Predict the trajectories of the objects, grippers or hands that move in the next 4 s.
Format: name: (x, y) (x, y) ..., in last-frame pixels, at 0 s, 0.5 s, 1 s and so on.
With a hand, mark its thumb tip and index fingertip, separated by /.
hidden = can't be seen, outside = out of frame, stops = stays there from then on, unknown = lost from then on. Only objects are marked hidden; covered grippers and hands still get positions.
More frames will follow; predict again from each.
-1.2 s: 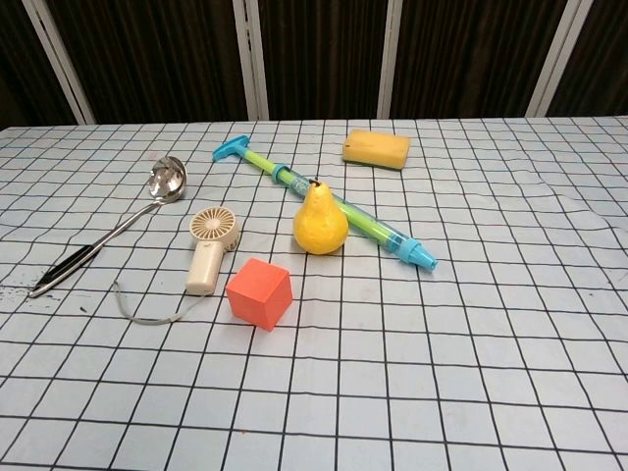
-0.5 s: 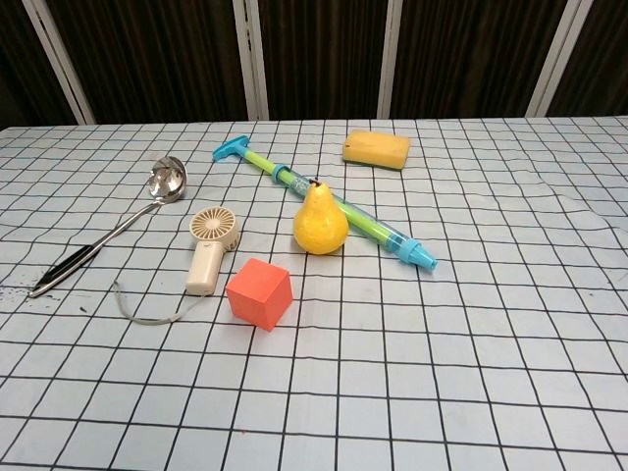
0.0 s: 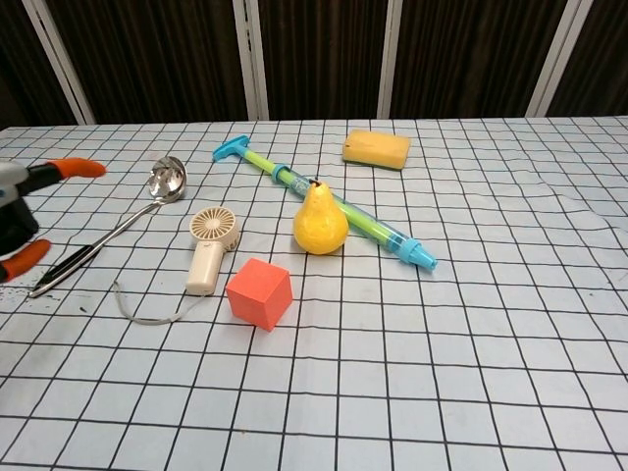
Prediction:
robot hand: (48, 243)/(104, 171) (155, 269)/(201, 212) (177, 278)/(217, 233) (173, 279)/(212, 237) (172, 282)/(210, 241) (173, 284)/(211, 244) (174, 285)/(212, 244) (156, 275)/(192, 224) (92, 255)/(129, 140)

